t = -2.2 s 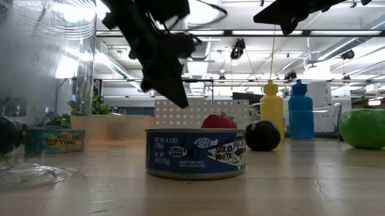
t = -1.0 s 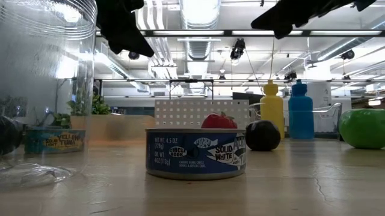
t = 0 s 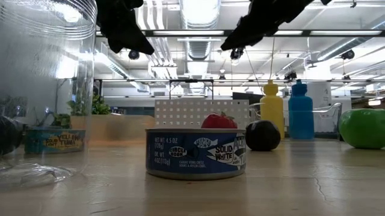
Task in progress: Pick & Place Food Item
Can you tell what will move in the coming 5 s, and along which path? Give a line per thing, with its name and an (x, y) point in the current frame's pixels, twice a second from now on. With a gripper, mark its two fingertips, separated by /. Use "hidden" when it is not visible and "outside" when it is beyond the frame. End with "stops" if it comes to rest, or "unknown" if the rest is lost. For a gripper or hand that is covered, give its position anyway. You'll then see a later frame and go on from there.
robot's right gripper: (227, 44)/(223, 49) (222, 47)/(219, 53) (221, 45)/(219, 52) (221, 45)/(220, 53) (219, 68)/(218, 74) (218, 80)/(218, 85) (218, 91)/(218, 96) (218, 111)/(219, 112) (217, 122)/(216, 123) (216, 131)/(213, 131) (216, 131)/(213, 131)

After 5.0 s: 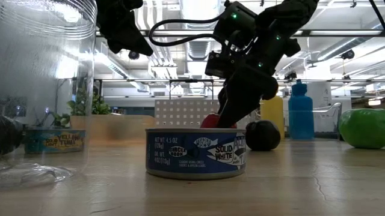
red strawberry: (219, 131) (218, 131) (215, 127) (210, 113) (206, 86) (212, 47) (216, 58) (211, 77) hidden hidden hidden
robot's right gripper: (216, 131)/(213, 131) (216, 131)/(213, 131) (213, 128)/(210, 128) (209, 115)/(206, 115) (204, 85)/(203, 87) (208, 47)/(210, 50) (211, 57)/(217, 59) (210, 76)/(219, 78) (198, 94)/(207, 94) (197, 99)/(207, 99) (195, 99)/(206, 100)

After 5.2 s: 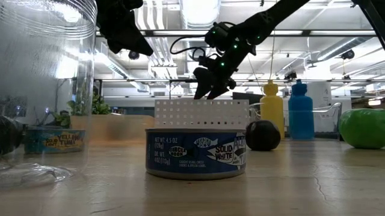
robot's right gripper: (195, 99)/(206, 100) (196, 82)/(207, 84) (207, 57)/(216, 59) (236, 42)/(241, 49) (249, 61)/(251, 71) (268, 90)/(258, 96) (264, 98)/(251, 105) (259, 127)/(245, 128) (263, 143)/(248, 142) (261, 141)/(246, 140) (259, 140)/(245, 139)

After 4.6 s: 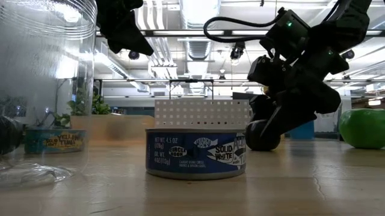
dark round plum: (263, 136) (263, 136) (262, 136) (259, 129) (252, 97) (245, 56) (242, 44) (237, 43) (221, 53) (203, 70) (199, 78)
robot's right gripper: (260, 140)/(245, 139) (258, 140)/(246, 139) (257, 140)/(247, 139) (256, 138)/(246, 137) (248, 105)/(238, 108) (240, 45)/(235, 51) (234, 42)/(232, 48) (231, 38)/(230, 44) (212, 50)/(218, 54) (192, 69)/(199, 72) (191, 76)/(198, 79)

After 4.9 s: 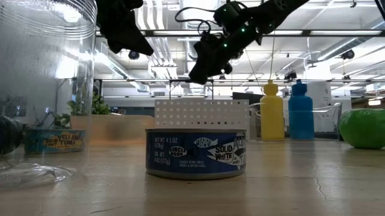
dark round plum: (199, 76) (203, 83) (204, 91) hidden hidden hidden hidden hidden hidden hidden hidden
robot's left gripper: (152, 53)/(152, 53) (152, 53)/(152, 52) (152, 53)/(152, 52) (152, 53)/(152, 52) (152, 53)/(152, 52) (152, 53)/(152, 52) (152, 52)/(152, 51) (147, 37)/(147, 36) (136, 33)/(136, 31) (131, 25)/(130, 23) (123, 2)/outside
robot's right gripper: (190, 75)/(197, 77) (195, 82)/(202, 85) (195, 90)/(203, 93) (194, 90)/(204, 94) (198, 87)/(209, 91) (194, 58)/(201, 64) (200, 35)/(202, 44) (220, 15)/(216, 30) (223, 13)/(217, 29) (226, 13)/(219, 30) (234, 6)/(223, 26)

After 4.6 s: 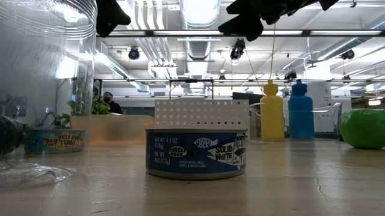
robot's left gripper: (129, 23)/(129, 21) outside outside outside outside outside outside outside outside outside outside
robot's right gripper: (228, 12)/(220, 29) (236, 4)/(224, 25) outside/(228, 21) outside/(227, 18) outside/(227, 17) outside/(225, 12) stops

